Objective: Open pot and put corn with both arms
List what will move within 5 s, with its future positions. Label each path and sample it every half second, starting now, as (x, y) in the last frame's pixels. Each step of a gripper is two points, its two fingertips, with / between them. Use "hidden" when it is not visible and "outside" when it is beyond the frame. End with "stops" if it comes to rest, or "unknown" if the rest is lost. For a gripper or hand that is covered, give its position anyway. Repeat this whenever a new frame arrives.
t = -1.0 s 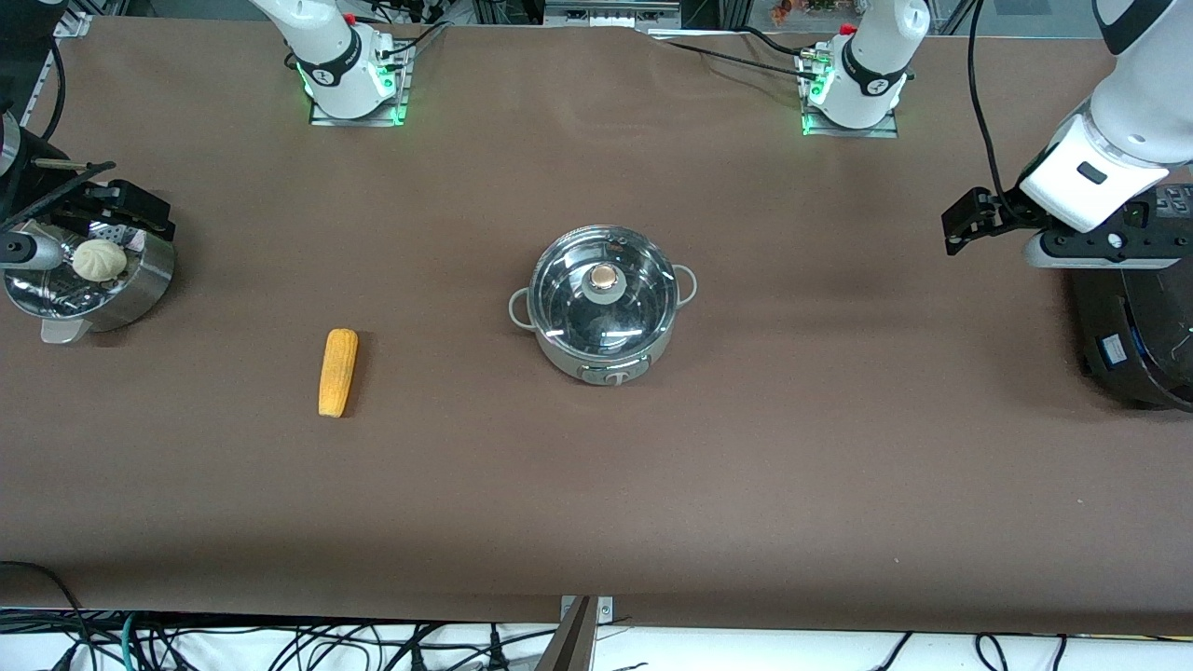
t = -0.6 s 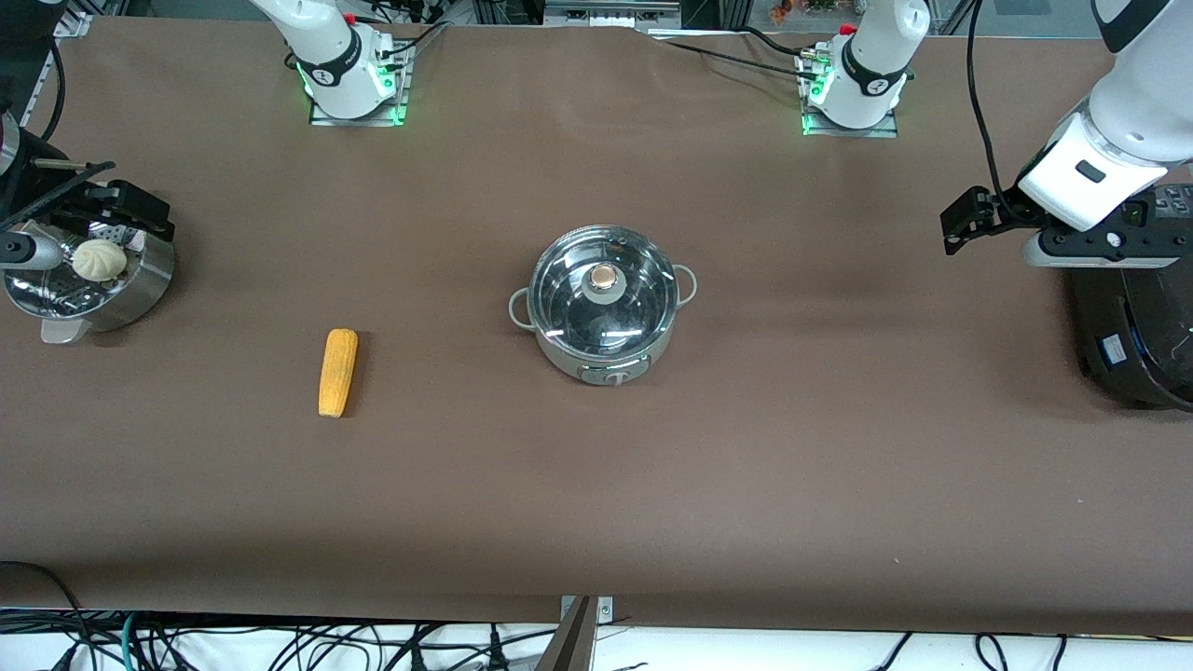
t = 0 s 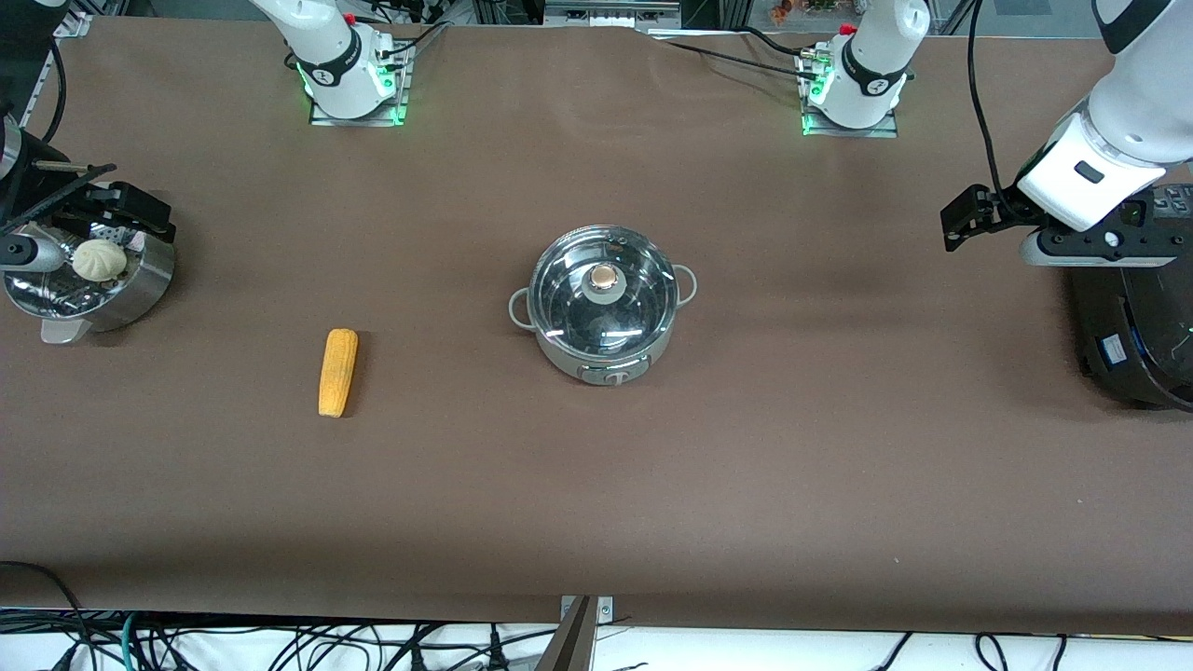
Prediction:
yellow corn cob: (337, 371) (337, 371) (337, 371) (337, 371) (337, 371) (337, 371) (338, 371) (341, 373) (346, 374) (333, 346) (443, 312)
glass pot lid with knob: (602, 291) (602, 291) (602, 291) (602, 291) (602, 291) (602, 291) (602, 291) (602, 291) (602, 291) (636, 292) (744, 319)
robot's left gripper: (949, 244)/(1026, 245) (945, 242)/(1022, 243) (944, 236)/(1020, 238) (941, 229)/(1017, 230) (784, 216)/(854, 225) (599, 280)/(658, 294) (579, 279)/(633, 295) (577, 272)/(629, 289) (587, 276)/(618, 287) (612, 270)/(642, 278) (836, 266)/(873, 273)
robot's right gripper: (91, 232)/(169, 236) (91, 232)/(168, 236) (91, 232)/(168, 236) (88, 233)/(166, 237) (181, 309)/(245, 308) (282, 377)/(332, 377) (309, 373)/(356, 371) (330, 371)/(358, 371) (339, 374)/(360, 373) (326, 346)/(346, 343) (405, 317)/(425, 315)

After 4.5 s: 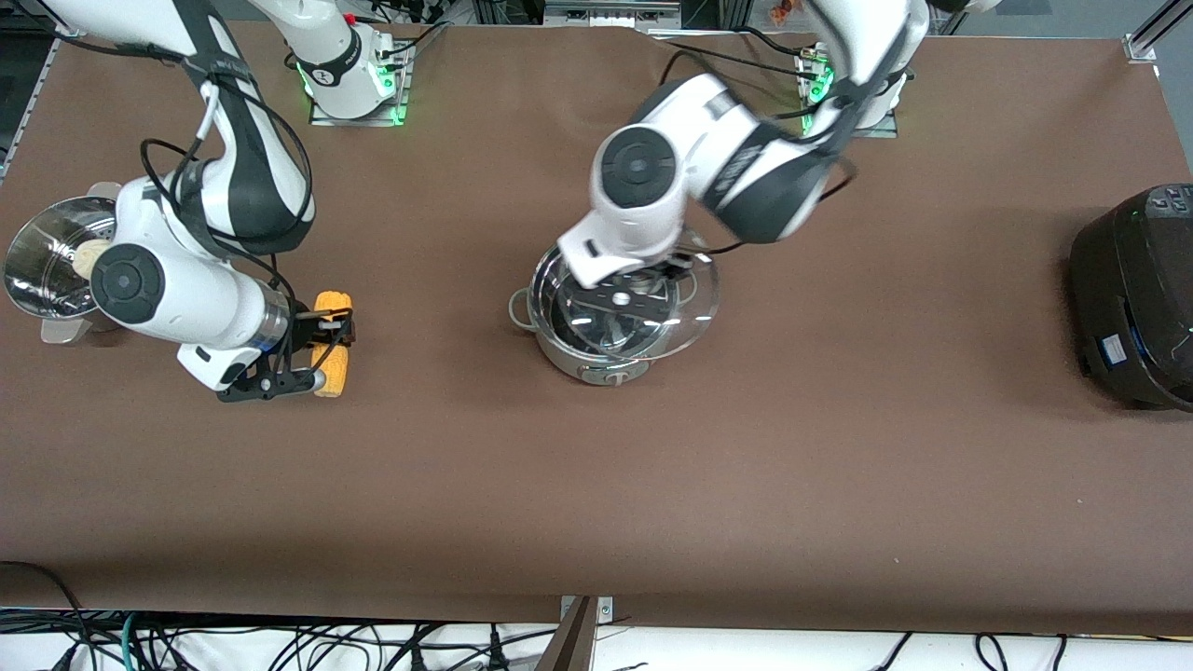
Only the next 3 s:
yellow corn cob: (332, 343) (452, 310) (573, 276) (607, 292) (599, 304) (593, 311) (593, 311)
glass pot lid with knob: (639, 293) (753, 321) (866, 350) (856, 356) stops
robot's left gripper: (622, 269)/(652, 276) (852, 273)/(889, 280) (880, 347)/(907, 355) (865, 339)/(909, 353) (931, 313)/(1006, 321) (957, 282)/(1030, 279) (957, 266)/(1032, 265)
robot's right gripper: (326, 344)/(346, 341) (420, 311)/(440, 310) (567, 266)/(587, 264) (598, 286)/(616, 285) (584, 295)/(616, 293) (574, 297)/(625, 293) (367, 327)/(429, 346)

